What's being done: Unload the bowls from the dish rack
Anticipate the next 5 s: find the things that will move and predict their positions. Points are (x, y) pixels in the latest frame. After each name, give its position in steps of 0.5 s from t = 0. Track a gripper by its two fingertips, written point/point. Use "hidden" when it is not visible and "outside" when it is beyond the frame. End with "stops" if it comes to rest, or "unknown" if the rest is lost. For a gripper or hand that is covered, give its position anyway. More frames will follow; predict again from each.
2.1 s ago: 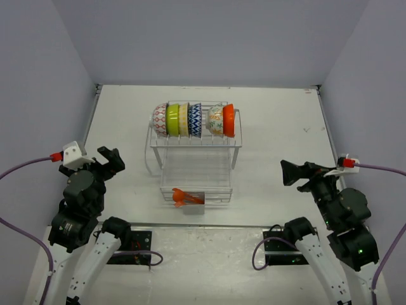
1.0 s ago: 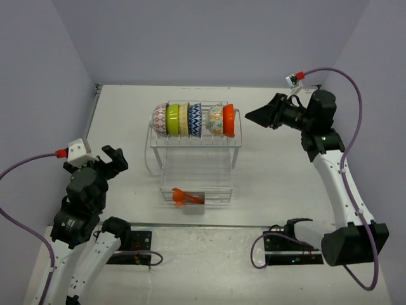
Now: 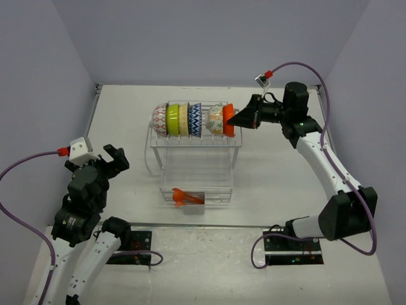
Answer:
orange bowl: (227, 121) (229, 119) (232, 115) (240, 107) (266, 99) (283, 128) stops
robot's right gripper: (228, 122)/(228, 122) (231, 123)/(231, 123) (235, 116)/(235, 116) (240, 112)/(240, 112) (262, 95)/(263, 95) (272, 132)/(272, 132) (270, 131)/(276, 130) (267, 91)/(287, 93) (225, 107)/(236, 107) (220, 118)/(223, 118) (216, 120)/(217, 120)

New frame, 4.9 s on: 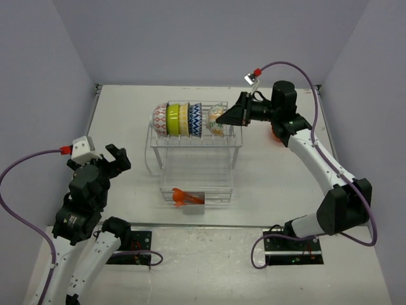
white floral bowl: (216, 120) (215, 118) (220, 113) (252, 113) (278, 137) (288, 153) (290, 164) (287, 166) stops
robot's right gripper: (217, 120)/(218, 120) (217, 119)/(217, 119) (224, 115)/(224, 115) (247, 115)/(248, 115) (274, 135)/(274, 135) (278, 149)/(278, 149) (278, 162)/(278, 162) (272, 166)/(279, 166) (263, 138)/(288, 141) (219, 117)/(227, 116) (201, 125)/(205, 125)

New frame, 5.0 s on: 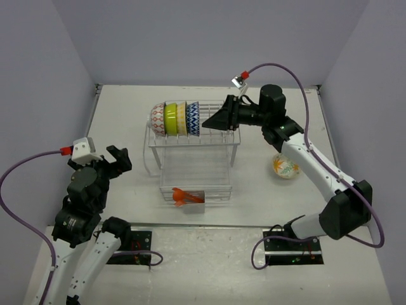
blue zigzag bowl with red patterned interior: (192, 119) (192, 119) (192, 119) (191, 118) (191, 117) (195, 116) (207, 117) (229, 119) (234, 144) (216, 174) (210, 172)
robot's left gripper: (100, 156)/(125, 149) (100, 156)/(125, 149) (100, 156)/(125, 149) (100, 156)/(125, 149) (100, 156)/(125, 149) (100, 156)/(125, 149) (100, 156)/(125, 149) (101, 154)/(126, 147) (137, 91)/(161, 95) (192, 141)/(207, 152) (193, 167)/(204, 174)
robot's right gripper: (203, 124)/(207, 124) (194, 125)/(196, 125) (192, 122)/(193, 122) (192, 120)/(192, 120) (191, 118)/(192, 118) (196, 118)/(196, 118) (204, 117)/(204, 117) (227, 128)/(227, 127) (233, 156)/(233, 156) (216, 195)/(216, 194) (211, 190)/(211, 189)

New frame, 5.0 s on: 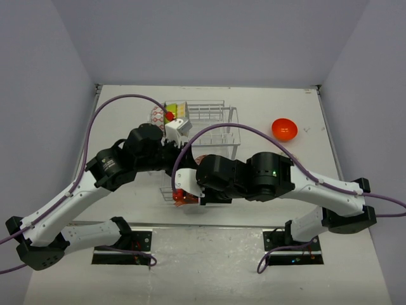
blue zigzag bowl with red patterned interior: (209, 172) (212, 172) (206, 169) (208, 169) (215, 159) (210, 158) (208, 159) (186, 155) (130, 126) (140, 103) (115, 99)
robot's left gripper: (195, 168)/(202, 172) (197, 167)/(198, 167) (189, 160)/(189, 160) (189, 161)/(189, 161) (188, 160)/(188, 160) (187, 148)/(208, 155) (198, 154)/(198, 154) (179, 150)/(180, 150) (100, 123)/(101, 123) (125, 103)/(126, 102) (103, 95)/(104, 95)
robot's right gripper: (211, 190)/(211, 190) (208, 190)/(208, 190) (201, 186)/(201, 185) (207, 185)/(207, 184) (212, 176)/(212, 176) (206, 175)/(206, 175) (201, 177)/(201, 177) (207, 186)/(215, 155) (240, 138)/(267, 121) (267, 128)/(294, 123) (258, 132)/(284, 125)

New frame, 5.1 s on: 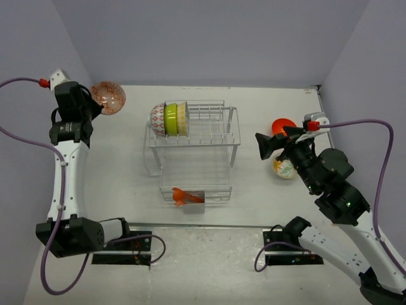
blue zigzag bowl with red patterned interior: (107, 98) (124, 132) (125, 142) stops
yellow patterned bowl: (181, 119) (181, 119) (181, 119) (181, 119) (181, 119) (181, 119) (181, 119) (183, 115) (190, 111) (218, 106) (294, 125)
robot's left gripper: (95, 104)/(96, 104) (115, 140)/(116, 140) (114, 153)/(117, 147) (87, 136)/(100, 117) (90, 145)/(113, 134) (90, 152)/(114, 142) (90, 152)/(113, 142) (90, 152)/(114, 142) (91, 152)/(115, 143) (92, 152)/(116, 143) (98, 151)/(122, 144)
robot's right gripper: (257, 133)/(282, 126) (250, 140)/(274, 130) (240, 146)/(260, 133) (212, 122)/(225, 117) (194, 122)/(197, 121) (181, 123)/(183, 122) (179, 122)/(180, 121) (183, 120)/(183, 120) (192, 115)/(193, 115) (218, 109)/(218, 109) (279, 133)/(280, 133)

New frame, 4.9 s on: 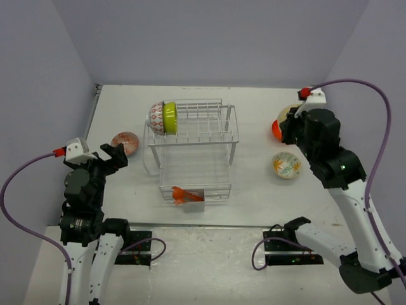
yellow patterned bowl: (294, 121) (294, 142) (293, 155) (291, 164) (290, 166) stops
robot's left gripper: (97, 152)/(121, 144) (101, 151)/(125, 144) (103, 151)/(127, 145) (109, 150)/(132, 146) (110, 150)/(134, 147) (110, 150)/(134, 147) (105, 152)/(129, 147) stops
robot's right gripper: (281, 124)/(282, 124) (281, 147)/(282, 147) (282, 152)/(282, 152) (279, 166)/(279, 166) (278, 168)/(281, 167) (272, 157)/(281, 155) (218, 133)/(230, 130) (180, 111)/(186, 110) (171, 121)/(174, 120) (166, 118)/(167, 118) (169, 120)/(169, 120)

